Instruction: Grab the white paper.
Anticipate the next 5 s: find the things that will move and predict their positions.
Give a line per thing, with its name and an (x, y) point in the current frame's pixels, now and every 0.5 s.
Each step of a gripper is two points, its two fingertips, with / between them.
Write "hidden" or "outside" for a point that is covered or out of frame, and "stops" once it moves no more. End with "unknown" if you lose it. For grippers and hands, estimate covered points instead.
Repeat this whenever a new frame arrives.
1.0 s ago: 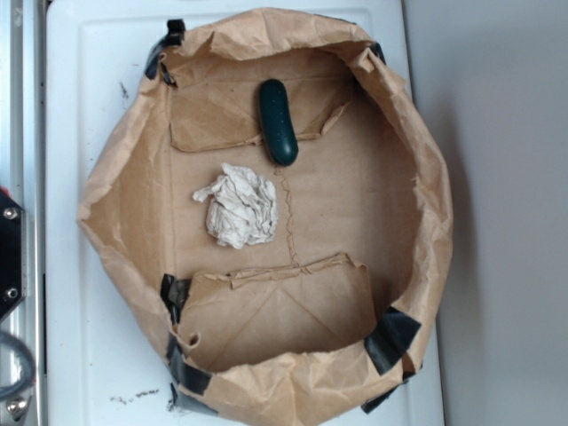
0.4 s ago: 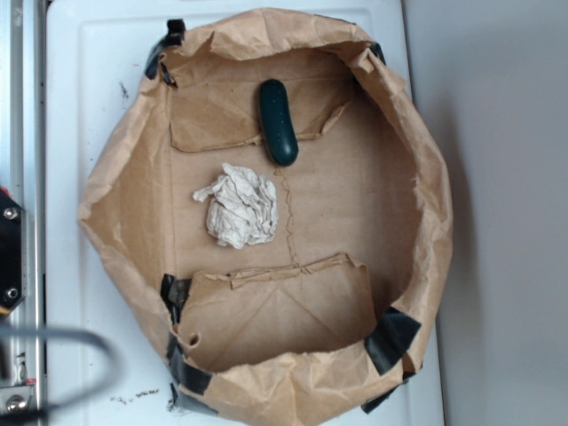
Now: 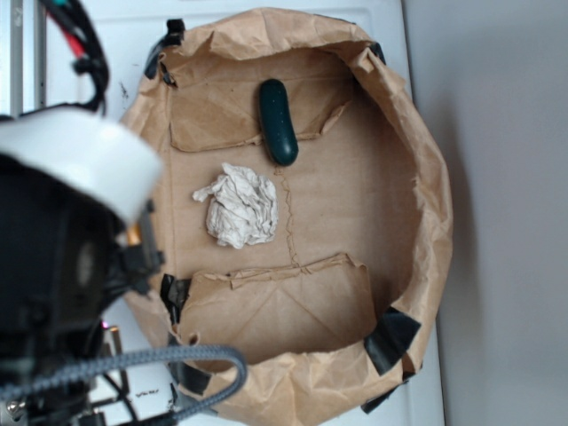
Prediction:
crumpled white paper: (240, 206) (240, 206) (240, 206) (240, 206) hidden (202, 209) (202, 209) (202, 209) (202, 207) (207, 207) (215, 208)
black robot gripper: (111, 253)/(111, 346) (174, 216)/(175, 313) (247, 160)/(253, 234) (255, 162)/(260, 230) (225, 172)/(229, 243) (196, 159)/(206, 230) (180, 142)/(195, 209) (174, 155)/(193, 229) (185, 173)/(201, 254) (200, 178)/(209, 260) (209, 182)/(217, 258)

